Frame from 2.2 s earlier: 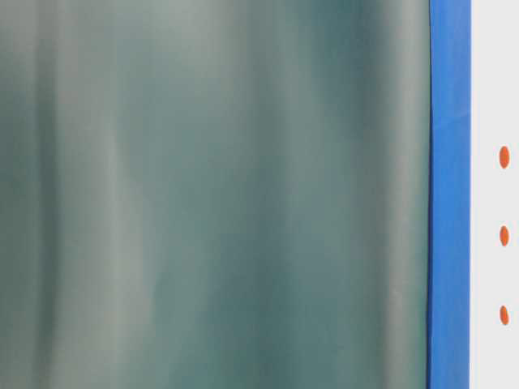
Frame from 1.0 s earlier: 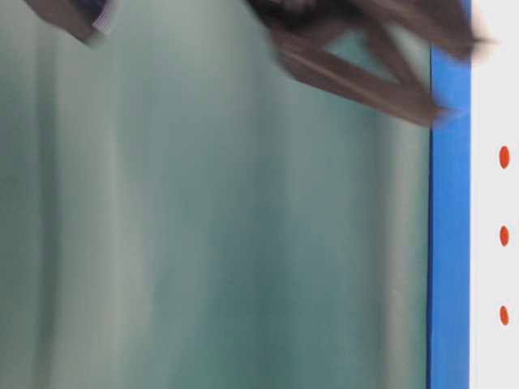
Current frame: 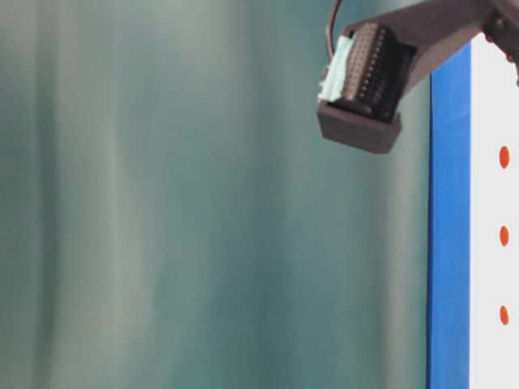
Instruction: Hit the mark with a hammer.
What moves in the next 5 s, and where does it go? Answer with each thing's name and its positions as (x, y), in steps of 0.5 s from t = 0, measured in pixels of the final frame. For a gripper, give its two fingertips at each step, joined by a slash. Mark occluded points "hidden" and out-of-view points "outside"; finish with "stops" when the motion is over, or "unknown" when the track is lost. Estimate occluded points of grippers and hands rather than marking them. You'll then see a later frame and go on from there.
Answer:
wooden mallet: hidden hidden (453, 300) (408, 291) (370, 272) (330, 276) (292, 289) (273, 290) stops
robot's left gripper: outside outside outside outside outside outside outside outside outside (220, 385)/outside (233, 336)/(178, 346)
robot's right gripper: outside outside (449, 171)/(447, 175) (408, 200)/(408, 199) (373, 196)/(373, 193) (337, 210)/(329, 210) (300, 223)/(287, 226) (283, 228)/(270, 229) stops

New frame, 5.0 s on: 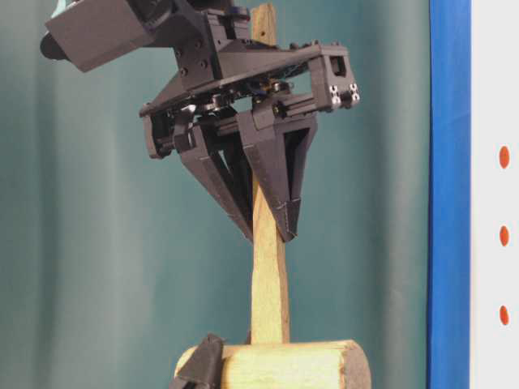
wooden mallet: (270, 289) (275, 288) (281, 288) (299, 294) (319, 299) (315, 303) (319, 305) (326, 307) (332, 307) (345, 265) (340, 254)
robot's left gripper: (234, 337)/(177, 348) (223, 339)/(191, 344) (223, 339)/(191, 344) (228, 341)/(209, 348) (233, 346)/(230, 361) (222, 351)/(218, 369) (222, 354)/(218, 374) (221, 355)/(217, 375) (215, 348)/(203, 387) outside outside
robot's right gripper: (281, 228)/(268, 229) (290, 225)/(277, 226) (314, 218)/(280, 224) (302, 187)/(245, 206) (306, 182)/(267, 198) (389, 200)/(348, 207) (359, 211)/(356, 211) (358, 212)/(355, 212) (361, 212)/(359, 212) (378, 156)/(376, 156) (377, 144)/(376, 145)

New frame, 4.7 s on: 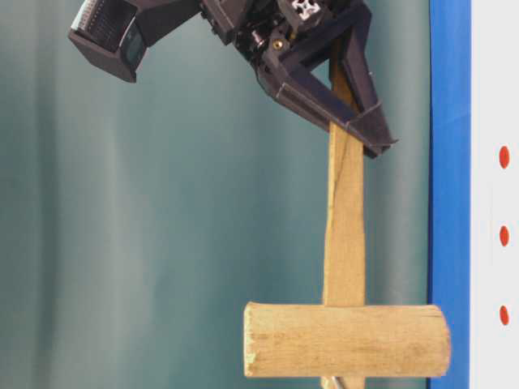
wooden mallet: (346, 255) (341, 253) (382, 250) (423, 248) (366, 203) (368, 180) (372, 152) (405, 107) (425, 113) (346, 125) (344, 240)
robot's right gripper: (376, 141)/(374, 141) (364, 160)/(362, 159) (379, 160)/(378, 159) (471, 151)/(468, 150) (367, 94)/(366, 94) (482, 72)/(479, 72) (358, 41)/(358, 42) outside outside (371, 12)/(370, 13) (372, 132)/(371, 132)

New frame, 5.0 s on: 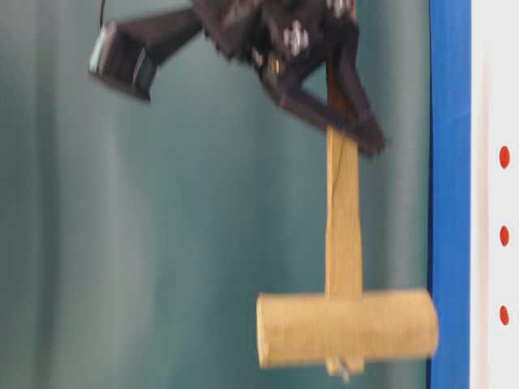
wooden mallet: (345, 250) (338, 288) (336, 301) (336, 301) (335, 300) (353, 307) (370, 314) (380, 323) (378, 332) (375, 332) (372, 332)
robot's left gripper: outside outside outside (257, 359)/(254, 385) (253, 352)/(252, 363) (257, 353)/(257, 364) (273, 357)/(272, 368) (308, 383)/(271, 376) outside outside outside/(261, 387)
robot's right gripper: (371, 144)/(370, 144) (363, 214)/(362, 213) (364, 214)/(363, 213) (363, 215)/(362, 214) (363, 215)/(362, 213) (364, 214)/(363, 213) (367, 224)/(356, 209) (360, 232)/(344, 222) (379, 235)/(347, 233) (415, 255)/(381, 252) (403, 255)/(396, 254)

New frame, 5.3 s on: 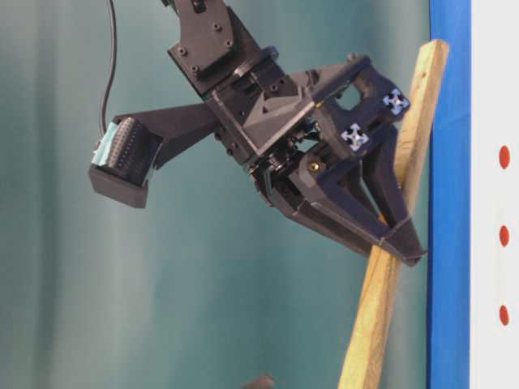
wooden mallet: (370, 332) (377, 312) (386, 297) (394, 290) (402, 283) (459, 295) (511, 306) hidden hidden hidden hidden
robot's left gripper: outside/(237, 384) outside/(204, 380) outside outside outside outside outside outside outside stops
robot's right gripper: (403, 256)/(396, 255) (411, 246)/(404, 245) (397, 163)/(392, 165) (389, 150)/(384, 153) (382, 155)/(378, 156) (406, 160)/(404, 162) (504, 183)/(498, 185) outside outside outside outside

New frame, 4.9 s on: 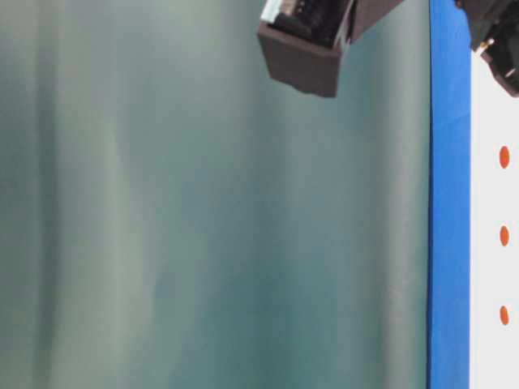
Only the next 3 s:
robot's right gripper: outside outside outside (402, 162)/(390, 165) (345, 152)/(340, 147) (220, 3)/(239, 31) outside

